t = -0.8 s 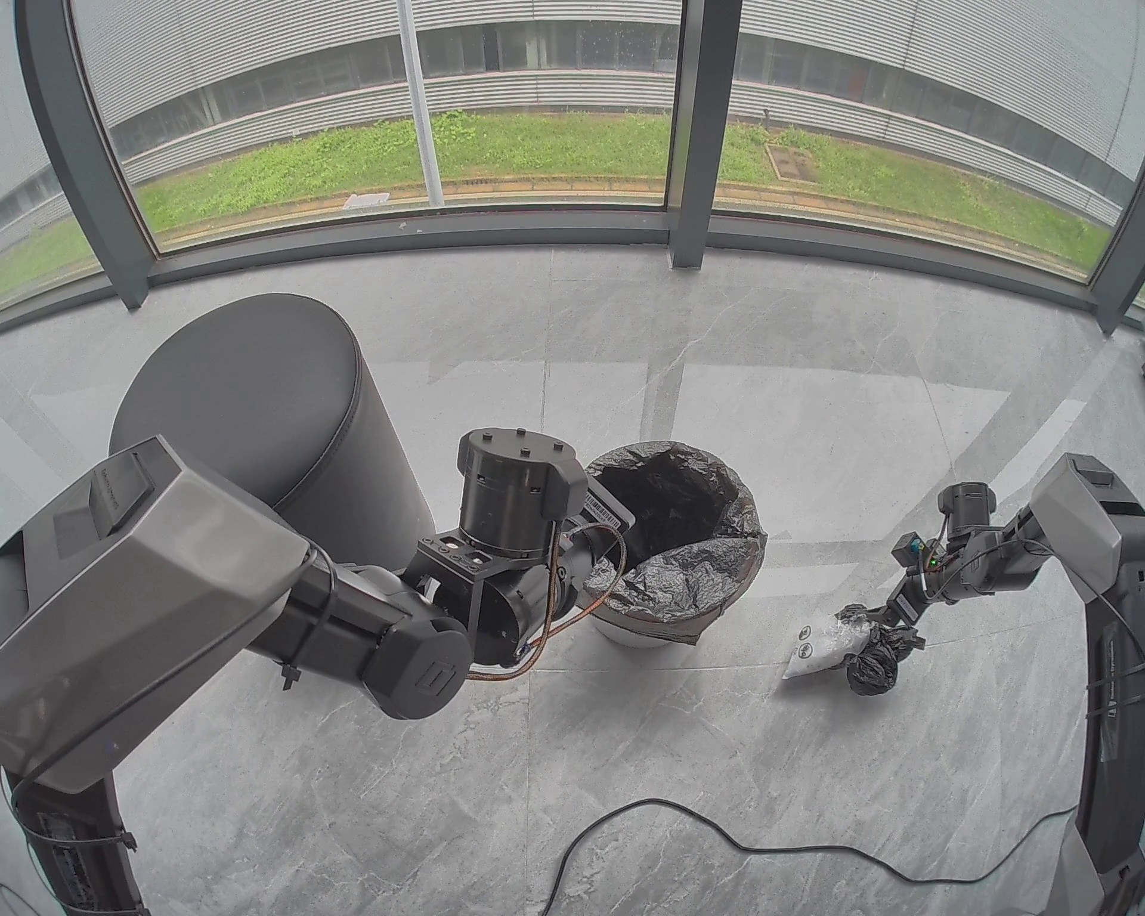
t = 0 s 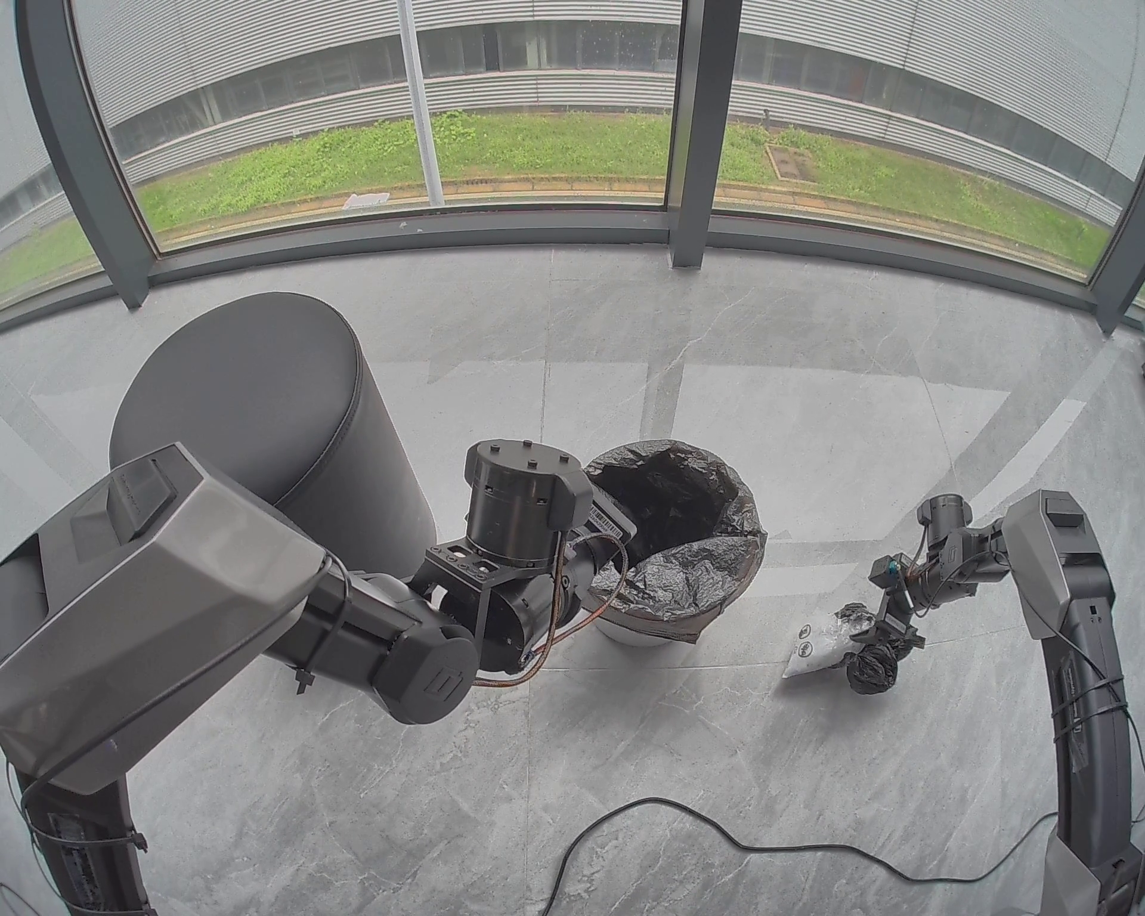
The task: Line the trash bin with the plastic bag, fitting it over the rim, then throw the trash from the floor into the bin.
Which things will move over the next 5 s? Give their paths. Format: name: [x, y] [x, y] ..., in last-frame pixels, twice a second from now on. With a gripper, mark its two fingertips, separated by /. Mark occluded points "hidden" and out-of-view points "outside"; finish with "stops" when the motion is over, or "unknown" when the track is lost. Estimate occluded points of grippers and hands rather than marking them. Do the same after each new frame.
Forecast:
white printed plastic pouch: [828, 644] [820, 659] [813, 684] [836, 612] [792, 455] [679, 420] [625, 466] [622, 481] [627, 491] [635, 509] [643, 528]
crumpled black plastic wad: [871, 669] [856, 690] [846, 715] [867, 648] [826, 510] [722, 488] [671, 533] [672, 544] stops
robot's left gripper: [604, 524]/[607, 521] [610, 529]/[613, 526] [605, 529]/[608, 526] [599, 511]/[601, 508] [536, 431]/[539, 428] [342, 254]/[345, 251] [308, 274]/[311, 271] [299, 293]/[302, 290] [301, 307]/[304, 305] [297, 317]/[300, 314] [275, 329]/[278, 327]
robot's right gripper: [857, 631]/[874, 575] [848, 667]/[867, 614] [834, 687]/[838, 680] [854, 655]/[857, 652] [863, 466]/[867, 463] [702, 437]/[707, 433] [646, 517]/[679, 489] [633, 516]/[689, 469] [673, 435]/[675, 432] [644, 505]/[646, 503] [644, 541]/[646, 539]

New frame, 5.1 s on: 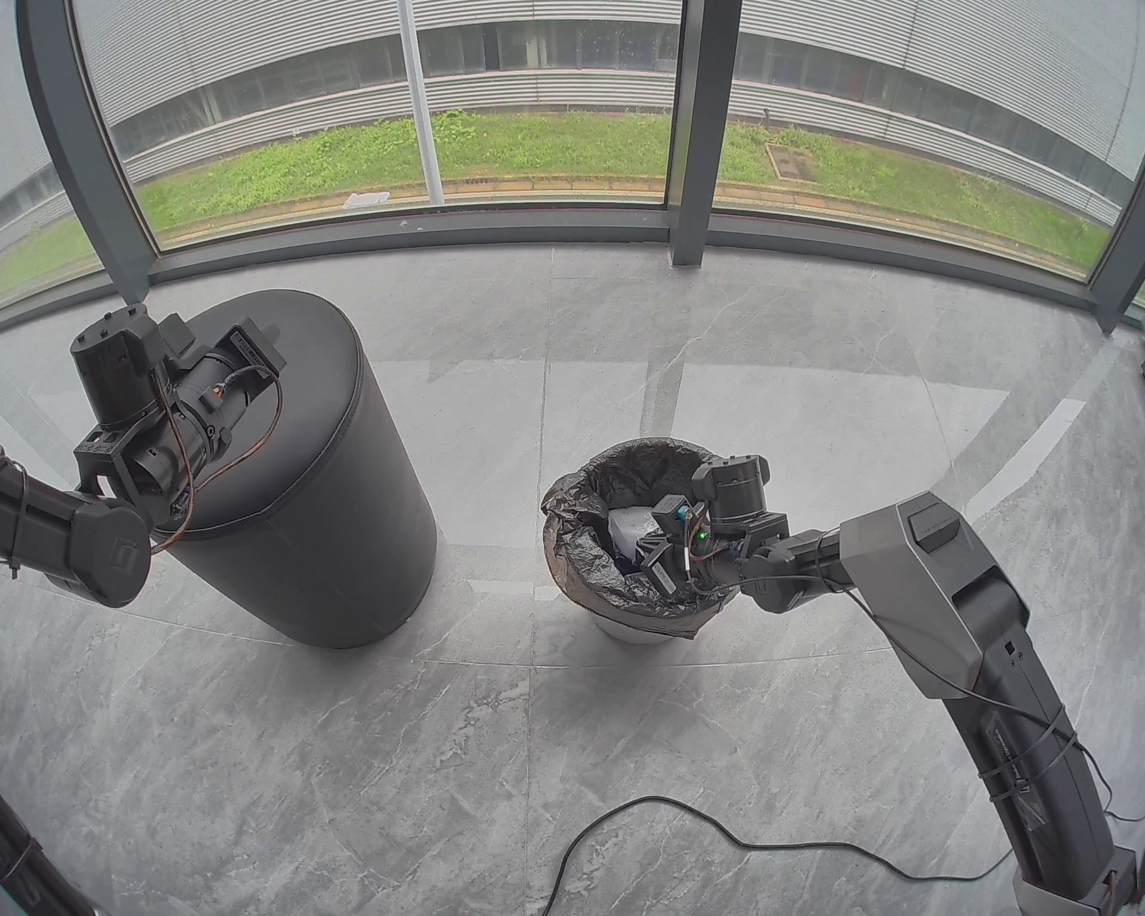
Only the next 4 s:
robot's left gripper: [274, 328]/[277, 326] [268, 295]/[271, 292] [213, 296]/[216, 294] [28, 439]/[31, 438] outside [28, 710]/[30, 712] [72, 779]/[75, 780] [83, 794]/[86, 795] [66, 791]/[68, 791]
robot's right gripper: [644, 536]/[646, 534] [698, 407]/[701, 404] [938, 405]/[940, 400] outside outside outside [1126, 729]/[1129, 726] stops

